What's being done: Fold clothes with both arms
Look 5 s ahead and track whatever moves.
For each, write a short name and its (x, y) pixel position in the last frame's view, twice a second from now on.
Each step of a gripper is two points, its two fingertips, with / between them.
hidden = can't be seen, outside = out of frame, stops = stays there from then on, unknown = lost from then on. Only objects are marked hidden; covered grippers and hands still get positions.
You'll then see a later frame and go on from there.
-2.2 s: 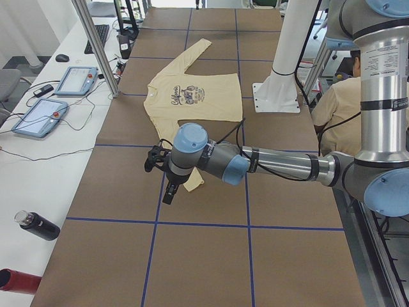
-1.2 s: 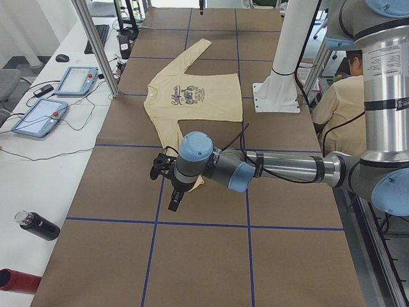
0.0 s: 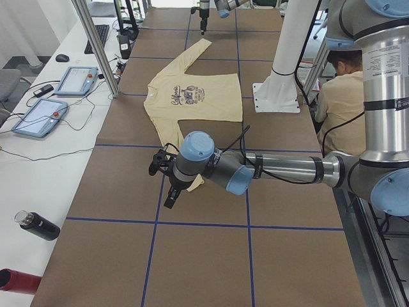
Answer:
robot's right gripper: (203, 35)/(205, 32) (202, 39)/(204, 35) (201, 40)/(203, 36) (202, 40)/(203, 37) (202, 40)/(204, 37) (203, 40)/(203, 39) (203, 39)/(203, 39) (191, 38)/(191, 38) (174, 54)/(174, 54) (163, 75)/(163, 75) (166, 88)/(167, 88)

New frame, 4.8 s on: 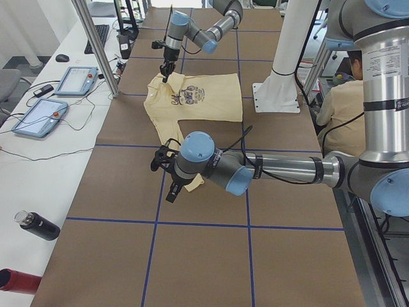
robot's left gripper: (171, 197)/(181, 177) (171, 196)/(181, 176) (170, 196)/(182, 177) (181, 194)/(189, 176) (182, 193)/(187, 180) (185, 192)/(188, 182) (187, 193)/(189, 185) (189, 193)/(191, 186) (190, 190)/(191, 188) (188, 160)/(188, 160) (177, 100)/(177, 100)
robot's right gripper: (164, 82)/(164, 82) (165, 95)/(165, 95) (160, 99)/(164, 97) (158, 93)/(166, 91) (167, 78)/(174, 76) (170, 77)/(176, 75) (170, 77)/(177, 75) (170, 77)/(177, 75) (170, 76)/(176, 75) (171, 62)/(177, 61) (176, 38)/(180, 37)

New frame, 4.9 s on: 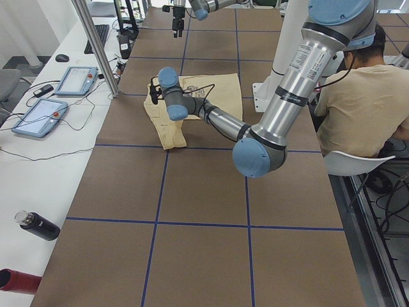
robot's left gripper: (176, 107)/(176, 107) (175, 68)/(175, 68) (172, 56)/(172, 56) (174, 55)/(174, 55) (178, 55)/(178, 55) (181, 55)/(181, 55) (182, 58)/(181, 53) (187, 63)/(184, 50) (190, 72)/(187, 57) stops
robot's right gripper: (175, 40)/(180, 39) (178, 33)/(182, 33) (178, 33)/(182, 32) (178, 33)/(182, 32) (178, 33)/(182, 33) (178, 33)/(182, 33) (178, 33)/(182, 33) (181, 40)/(186, 39) (203, 56)/(211, 54) (221, 61)/(229, 60) (229, 66)/(236, 65)

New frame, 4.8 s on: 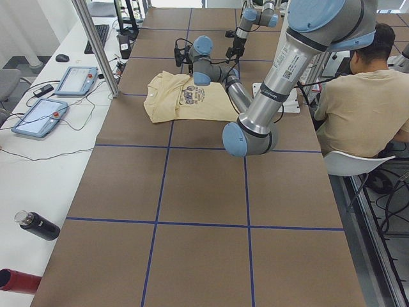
robot's left gripper: (189, 73)/(187, 57) (188, 72)/(186, 57) (188, 73)/(186, 57) (188, 72)/(186, 57) (187, 72)/(185, 57) (187, 73)/(185, 58) (186, 76)/(184, 61) (209, 94)/(206, 80) (231, 113)/(227, 101) (246, 119)/(241, 110) (248, 121)/(244, 114)
robot's right gripper: (227, 63)/(235, 62) (230, 72)/(238, 70) (233, 75)/(239, 72) (233, 74)/(239, 71) (234, 75)/(239, 72) (236, 74)/(237, 74) (237, 72)/(237, 72) (240, 69)/(240, 69) (244, 69)/(244, 69) stops

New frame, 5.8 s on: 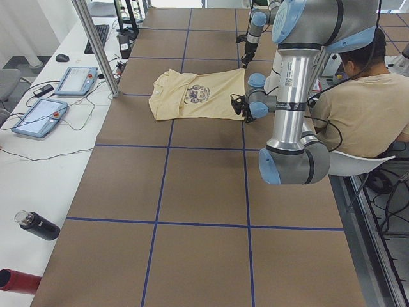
yellow long-sleeve shirt: (197, 95) (197, 95) (197, 95) (200, 93) (202, 92) (196, 92) (190, 93) (187, 93) stops
robot's left gripper: (247, 122)/(243, 116) (245, 120)/(244, 118) (243, 115)/(243, 115) (245, 110)/(245, 110) (252, 103)/(252, 103) (235, 94)/(235, 94) (198, 99)/(198, 99) (183, 99)/(183, 99) (174, 102)/(174, 102) (166, 109)/(166, 108) (163, 113)/(163, 113)
robot's right gripper: (245, 68)/(245, 68) (245, 68)/(245, 68) (244, 68)/(245, 68) (248, 67)/(248, 67) (251, 64)/(251, 64) (234, 60)/(234, 60) (205, 58)/(205, 58) (186, 56)/(186, 56) (179, 60)/(179, 60) (177, 64)/(177, 64) (175, 67)/(175, 67)

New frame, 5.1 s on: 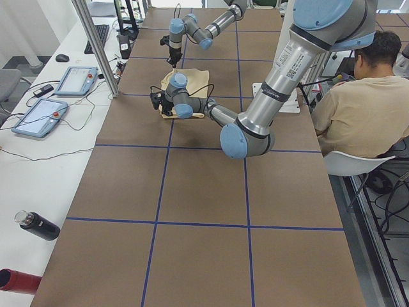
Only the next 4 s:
robot's left gripper: (163, 113)/(163, 113) (163, 113)/(162, 113) (162, 114)/(162, 111) (161, 105)/(160, 102) stops
robot's right gripper: (175, 68)/(175, 68) (174, 69)/(174, 69) (168, 72)/(174, 69) (172, 65)/(181, 62) (191, 64)/(200, 63) (202, 70)/(211, 69) stops

